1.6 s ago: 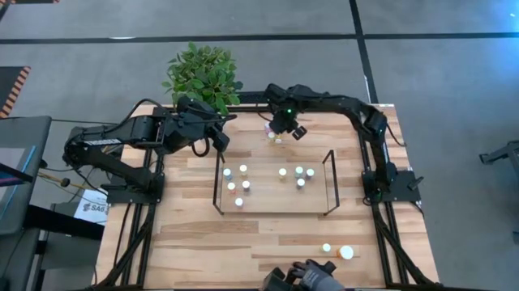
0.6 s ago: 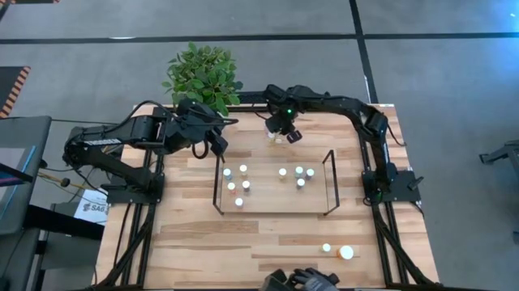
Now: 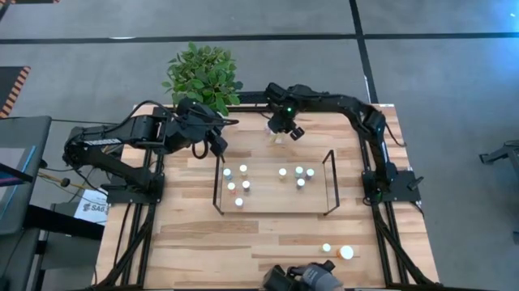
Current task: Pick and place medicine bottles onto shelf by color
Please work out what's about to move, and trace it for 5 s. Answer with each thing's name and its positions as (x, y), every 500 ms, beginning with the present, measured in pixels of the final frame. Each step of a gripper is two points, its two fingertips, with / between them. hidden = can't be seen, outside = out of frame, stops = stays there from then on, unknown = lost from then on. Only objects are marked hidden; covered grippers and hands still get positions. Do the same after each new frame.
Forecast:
robot's right gripper: (281, 133)/(277, 129) (282, 133)/(278, 128) (283, 132)/(279, 127) (285, 139)/(280, 135) (279, 135)/(274, 131) (276, 135)/(271, 131) (277, 137)/(272, 133) (284, 140)/(280, 135) (290, 146)/(287, 141) (291, 142)/(289, 137) (292, 139)/(291, 134)

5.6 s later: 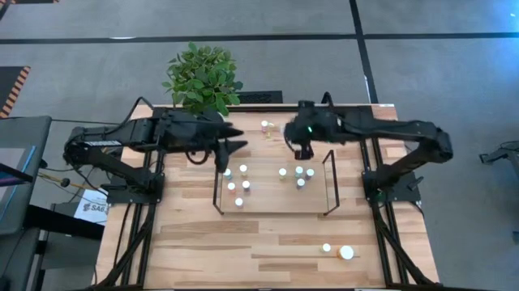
yellow medicine bottle with white cap: (286, 131) (288, 144) (289, 145) (285, 146) (284, 149) (283, 149) (283, 150) (274, 159) hidden hidden hidden
robot's left gripper: (244, 133)/(248, 142) (267, 152)/(271, 167) (274, 139)/(284, 152) (276, 136)/(285, 148) (281, 144)/(285, 151) (282, 148)/(285, 153) (283, 148)/(286, 153) (276, 158)/(279, 162) (265, 171)/(268, 174) (262, 170)/(265, 174) (258, 171)/(260, 175)
robot's right gripper: (287, 132)/(287, 125) (287, 144)/(288, 137) (287, 144)/(288, 137) (282, 149)/(283, 142) (281, 151)/(282, 143) (281, 155)/(282, 147) (289, 159)/(293, 143) (338, 169)/(343, 154) (345, 171)/(350, 157) (344, 175)/(349, 160) (344, 175)/(348, 160)

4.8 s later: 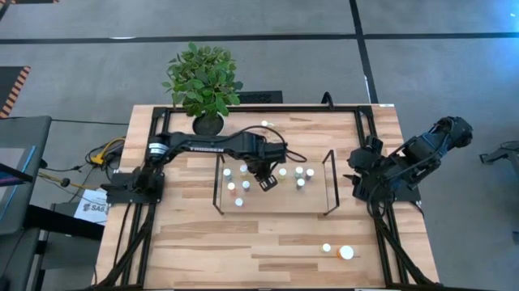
robot's left gripper: (260, 170)/(263, 174) (255, 171)/(257, 175) (256, 171)/(258, 176) (258, 173)/(259, 178) (258, 173)/(258, 179) (262, 164)/(265, 173) (266, 144)/(273, 151) (268, 127)/(276, 131) (266, 133)/(274, 136) (269, 127)/(276, 130) (267, 127)/(274, 130)
robot's right gripper: (344, 175)/(348, 160) (344, 175)/(348, 160) (344, 175)/(348, 160) (344, 175)/(348, 160) (342, 176)/(346, 161) (343, 177)/(346, 162) (347, 162)/(352, 148) (356, 138)/(364, 125) (360, 131)/(369, 118) stops

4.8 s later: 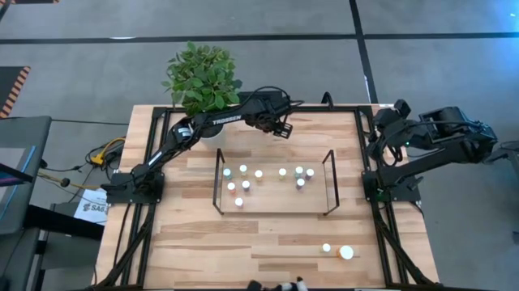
robot's left gripper: (268, 127)/(276, 130) (267, 130)/(275, 133) (265, 131)/(272, 132) (263, 128)/(270, 130) (265, 131)/(273, 133) (270, 129)/(277, 131) (267, 127)/(275, 128) (266, 125)/(274, 127) (268, 126)/(275, 129) (271, 138)/(278, 140) (274, 134)/(282, 136)

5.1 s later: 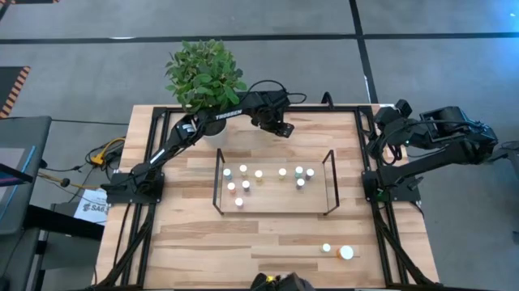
robot's left gripper: (275, 133)/(282, 135) (261, 127)/(267, 131) (261, 128)/(267, 132) (264, 129)/(269, 134) (275, 126)/(278, 132) (260, 101)/(263, 108) (257, 106)/(261, 112) (257, 115)/(261, 121) (263, 106)/(267, 113) (266, 106)/(268, 114) (265, 107)/(265, 117)

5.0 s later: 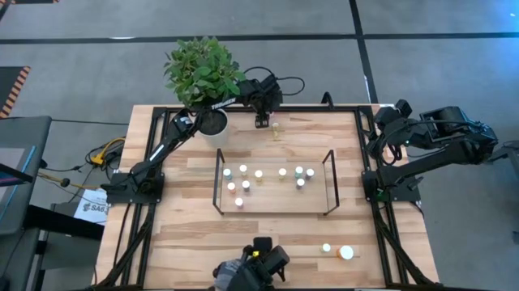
pink medicine bottle with white cap: (270, 116) (270, 116) (270, 116) (270, 116) (271, 116) (271, 116) (272, 110) (288, 124) (307, 155) (321, 166) (322, 175)
robot's left gripper: (265, 107)/(265, 117) (266, 111)/(266, 120) (264, 109)/(264, 118) (264, 116)/(264, 124) (265, 117)/(265, 123) (263, 118)/(264, 121) (264, 114)/(265, 118) (282, 130)/(284, 133) (303, 161)/(304, 165) (314, 173)/(316, 177) (315, 181)/(317, 185)

